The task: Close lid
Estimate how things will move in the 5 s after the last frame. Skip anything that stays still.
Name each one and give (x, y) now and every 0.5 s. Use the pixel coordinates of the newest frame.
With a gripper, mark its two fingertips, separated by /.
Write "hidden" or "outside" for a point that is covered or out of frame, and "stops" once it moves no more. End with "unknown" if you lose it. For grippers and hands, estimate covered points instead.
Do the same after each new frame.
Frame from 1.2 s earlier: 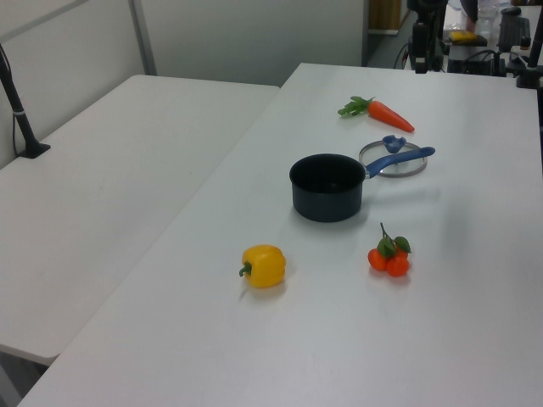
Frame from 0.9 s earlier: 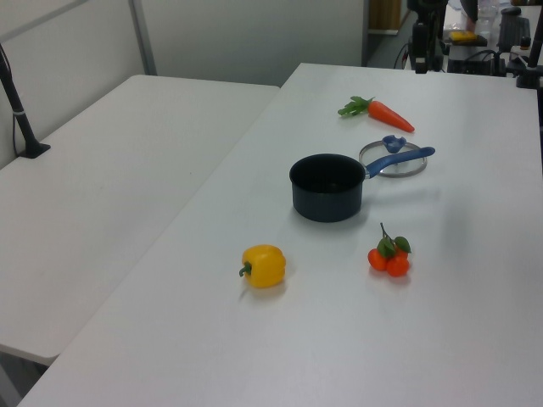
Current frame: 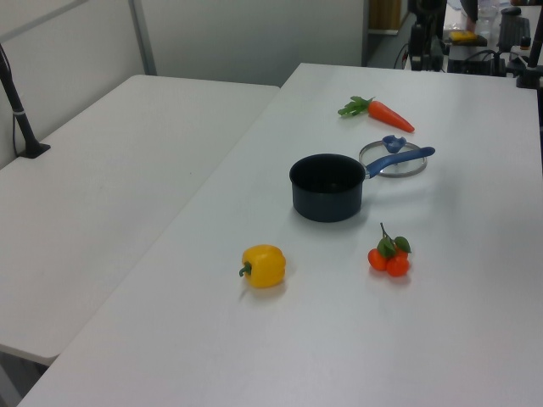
glass lid with blue knob: (393, 157) (393, 157) (393, 157) (393, 157) (393, 157) (393, 157) (393, 157) (392, 155) (389, 143) (370, 105) (339, 113)
gripper: (425, 55)/(417, 71) (418, 86)/(409, 102) (403, 118)/(394, 135) (404, 129)/(398, 146) (403, 135)/(397, 150) (403, 137)/(395, 152) (400, 136)/(391, 151) (398, 140)/(392, 151) (396, 127)/(388, 137) (379, 82)/(369, 92) (344, 92)/(335, 103)

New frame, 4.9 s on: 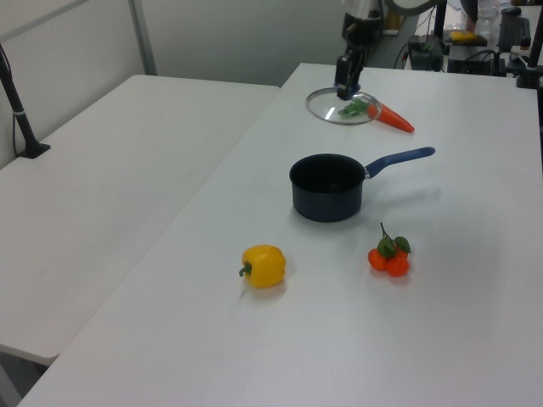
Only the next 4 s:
glass lid with blue knob: (344, 105) (325, 137) (324, 159) (324, 165) (326, 169) stops
gripper: (352, 87)/(342, 97) (333, 117)/(325, 129) (331, 139)/(324, 151) (330, 145)/(324, 159) (332, 150)/(325, 163) (333, 151)/(326, 165) (335, 146)/(325, 165) (348, 108)/(335, 127) (398, 61)/(383, 79)

